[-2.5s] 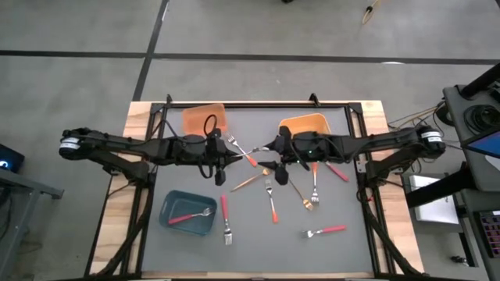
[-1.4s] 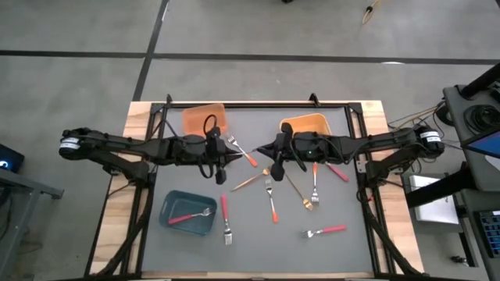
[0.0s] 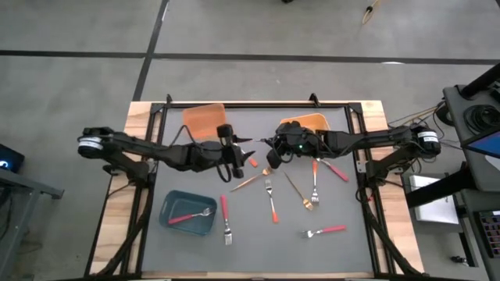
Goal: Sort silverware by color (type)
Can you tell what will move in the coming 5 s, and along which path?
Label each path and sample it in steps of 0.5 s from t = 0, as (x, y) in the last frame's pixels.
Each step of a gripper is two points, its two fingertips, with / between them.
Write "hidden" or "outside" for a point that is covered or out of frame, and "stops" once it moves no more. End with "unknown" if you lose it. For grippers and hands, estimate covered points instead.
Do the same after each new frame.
orange-handled fork: (258, 141) (258, 141) (257, 141) (257, 141) (257, 141) (257, 141) (254, 142) (244, 141) (223, 130) (202, 113) (198, 114)
robot's left gripper: (252, 140)/(255, 150) (256, 136)/(259, 145) (261, 136)/(263, 142) (260, 135)/(262, 139) (259, 136)/(261, 140) (260, 139)/(260, 139) (260, 139)/(260, 139) (252, 140)/(252, 140) (231, 130)/(231, 130) (209, 113)/(209, 113) (208, 114)/(208, 114)
robot's right gripper: (266, 141)/(266, 141) (266, 140)/(266, 140) (266, 140)/(266, 140) (266, 140)/(266, 140) (266, 141)/(266, 141) (266, 140)/(266, 140) (263, 141)/(266, 138) (263, 140)/(268, 135) (269, 137)/(273, 132) (270, 135)/(275, 128) (273, 128)/(278, 122)

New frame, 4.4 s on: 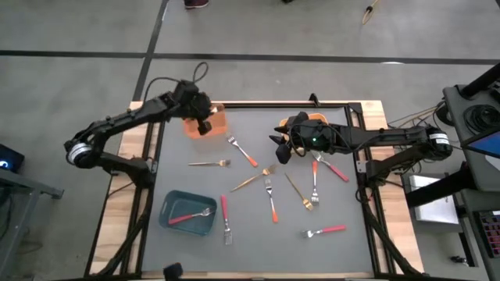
orange-handled fork: (203, 112) (199, 114) (198, 115) (198, 117) (199, 118) (200, 116) (200, 116) (200, 118) (201, 119) (203, 123) (203, 124)

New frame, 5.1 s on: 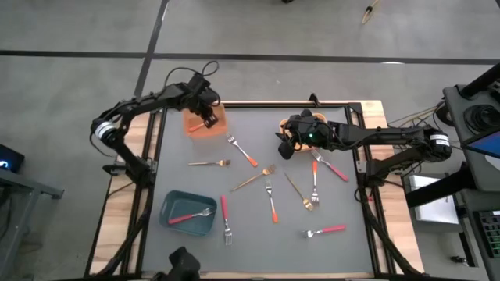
gold fork: (299, 192) (299, 192) (299, 192) (299, 192) (299, 192) (299, 192) (299, 192) (299, 192) (298, 191) (295, 187) (291, 182)
orange-handled fork: (315, 183) (315, 183) (315, 183) (315, 183) (315, 183) (315, 183) (315, 183) (315, 183) (315, 182) (313, 177) (312, 172)
robot's left gripper: (213, 114)/(213, 114) (225, 138)/(225, 138) (216, 172)/(216, 172) (211, 182)/(211, 182) (212, 182)/(212, 182) (213, 180)/(213, 180) (213, 179)/(213, 179) (214, 179)/(214, 179) (216, 177)/(216, 177) (216, 173)/(216, 173) (217, 172)/(217, 172)
robot's right gripper: (276, 133)/(280, 127) (279, 137)/(283, 131) (272, 140)/(276, 134) (265, 147)/(269, 141) (259, 159)/(262, 153) (268, 177)/(271, 170) (285, 190)/(288, 183) (283, 190)/(287, 183) (292, 187)/(296, 180) (291, 187)/(293, 183) (283, 184)/(283, 183)

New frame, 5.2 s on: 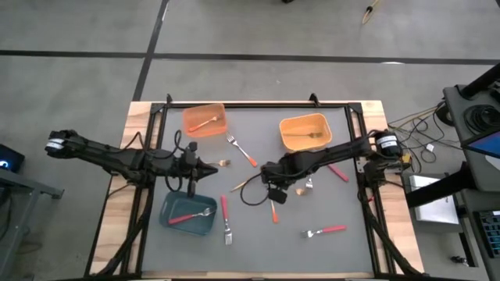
gold fork: (289, 180) (279, 174) (268, 167) (261, 162) (263, 161) (265, 161) (265, 162) (258, 165) (237, 163) (230, 163) (213, 172)
robot's left gripper: (218, 171)/(218, 171) (227, 172)/(227, 172) (235, 167)/(235, 167) (246, 168)/(247, 174) (254, 167)/(256, 174) (256, 169)/(257, 171) (260, 172)/(260, 172) (257, 172)/(257, 172) (241, 160)/(241, 161) (239, 161)/(239, 161) (235, 168)/(235, 168)
robot's right gripper: (279, 182)/(279, 182) (270, 177)/(270, 176) (255, 169)/(254, 169) (255, 166)/(255, 166) (259, 164)/(259, 163) (260, 163)/(260, 163) (261, 165)/(258, 162) (263, 161)/(261, 157) (267, 152)/(268, 147) (278, 150)/(279, 147) (286, 154)/(287, 152)

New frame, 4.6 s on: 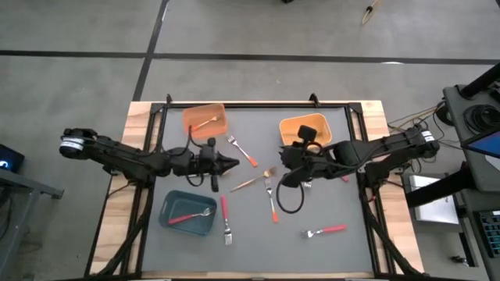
gold fork: (230, 164) (209, 174) (209, 173) (208, 174) (208, 174) (208, 173) (212, 173) (218, 175) (241, 179) (249, 172) (252, 161)
robot's left gripper: (239, 163)/(239, 163) (231, 169)/(231, 169) (220, 173)/(220, 173) (218, 174)/(218, 175) (216, 171)/(217, 177) (215, 172)/(216, 178) (216, 174)/(216, 174) (228, 172)/(228, 173) (247, 178)/(247, 178) (254, 169)/(254, 169) (251, 150)/(251, 150)
robot's right gripper: (281, 151)/(282, 148) (287, 155)/(288, 152) (283, 159)/(284, 157) (280, 158)/(281, 155) (285, 151)/(286, 148) (285, 151)/(285, 149) (285, 152)/(285, 149) (283, 160)/(283, 157) (272, 172)/(271, 169) (261, 163)/(260, 160) (262, 157)/(263, 148)

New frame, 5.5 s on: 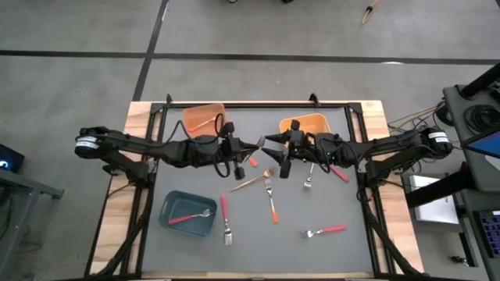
gold fork: (254, 150) (257, 149) (260, 148) (260, 145) (261, 141) (260, 141) (260, 141) (259, 140) (257, 148) (250, 177) (251, 192)
robot's left gripper: (259, 146)/(259, 146) (264, 146)/(264, 146) (264, 146)/(264, 146) (263, 145)/(264, 147) (260, 138)/(263, 143) (257, 133)/(260, 138) (260, 135)/(261, 137) (262, 138)/(262, 138) (260, 140)/(260, 140) (259, 180)/(259, 180) (253, 199)/(253, 199)
robot's right gripper: (262, 148)/(265, 138) (261, 149)/(263, 139) (259, 144)/(259, 143) (260, 143)/(260, 143) (262, 132)/(262, 132) (259, 132)/(259, 132) (259, 131)/(259, 131) (259, 133)/(260, 131) (264, 139)/(267, 131) (274, 175)/(271, 165) (270, 187)/(265, 177)

